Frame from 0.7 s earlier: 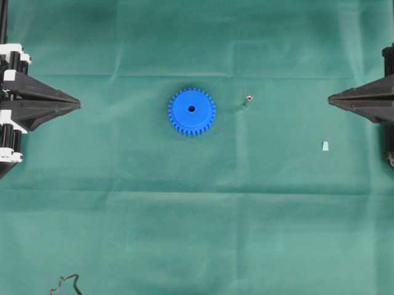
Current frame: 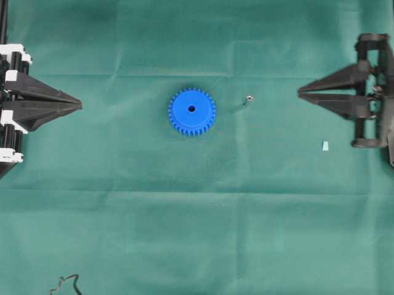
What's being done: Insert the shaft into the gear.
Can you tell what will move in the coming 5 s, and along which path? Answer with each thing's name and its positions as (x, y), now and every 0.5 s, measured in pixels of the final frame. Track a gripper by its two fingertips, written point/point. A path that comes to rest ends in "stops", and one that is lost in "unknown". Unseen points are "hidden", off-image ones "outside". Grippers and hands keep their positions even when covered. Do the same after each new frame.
small metal shaft: (248, 100) (248, 100) (248, 100) (248, 101) (247, 99) (238, 95) (218, 98) (203, 102) (191, 106) (194, 108) (195, 108)
robot's right gripper: (299, 102)/(299, 85) (251, 113)/(257, 78) (240, 116)/(248, 85) (238, 109)/(243, 90) (240, 101)/(241, 95) (242, 95)/(244, 88) (198, 101)/(200, 94) (182, 99)/(183, 92) (180, 105)/(181, 99) (185, 107)/(186, 101) (183, 120)/(189, 89)

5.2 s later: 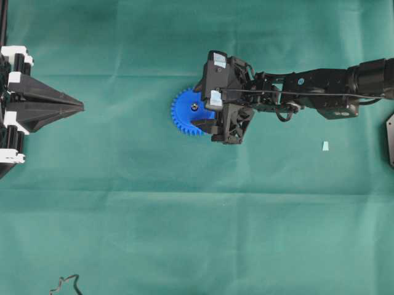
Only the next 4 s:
robot's right gripper: (182, 122)/(189, 86) (185, 115)/(192, 76) (193, 106)/(200, 63) (262, 100)/(268, 53) (302, 107)/(306, 59) (298, 109)/(302, 63) stops

